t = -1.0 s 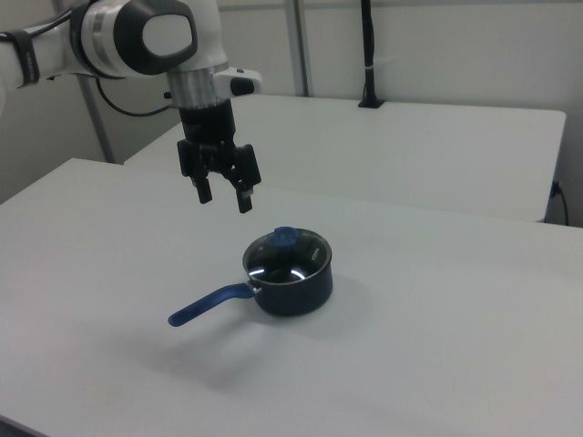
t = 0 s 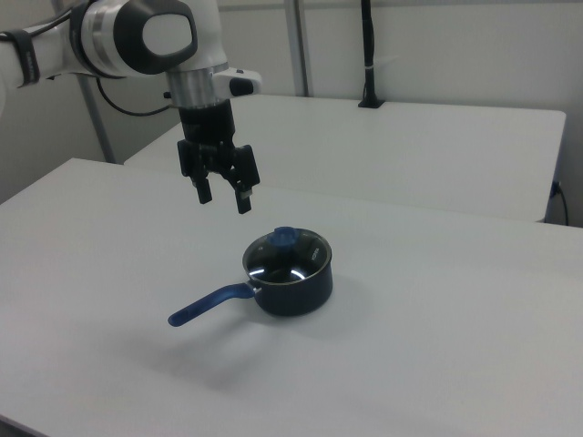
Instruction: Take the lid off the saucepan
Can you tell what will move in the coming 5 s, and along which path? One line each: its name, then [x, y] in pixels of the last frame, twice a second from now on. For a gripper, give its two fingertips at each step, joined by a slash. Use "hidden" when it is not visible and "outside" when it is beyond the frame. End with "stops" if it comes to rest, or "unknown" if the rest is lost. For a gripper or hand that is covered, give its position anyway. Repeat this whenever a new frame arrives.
glass lid with blue knob: [287, 255] [287, 255] [287, 255] [287, 255] [287, 255] [287, 255] [287, 255] [287, 253] [287, 252] [283, 246] [266, 231]
gripper: [246, 212]/[210, 203] [268, 224]/[231, 216] [292, 220]/[255, 215] [303, 227]/[268, 218] [308, 233]/[274, 224] [308, 234]/[273, 226] [301, 246]/[267, 239] [296, 248]/[267, 242] [295, 248]/[271, 243] [297, 238]/[273, 233] [285, 223]/[261, 219]

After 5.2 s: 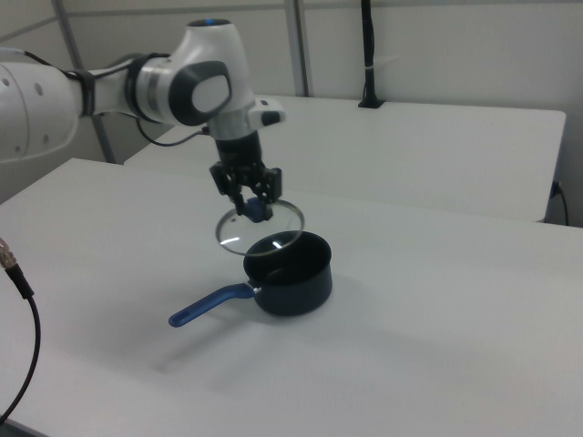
glass lid with blue knob: [261, 227] [216, 242] [171, 257] [143, 270] [142, 282] [140, 294] [140, 298] [141, 300] stops
gripper: [269, 219]/[245, 215] [208, 214]/[183, 211] [159, 236]/[133, 234] [156, 262]/[130, 260] [150, 276]/[125, 275] [149, 284]/[125, 283] [149, 286]/[125, 286] [149, 293]/[124, 292] [151, 290]/[122, 289] [170, 252]/[133, 249] [192, 217]/[156, 211]

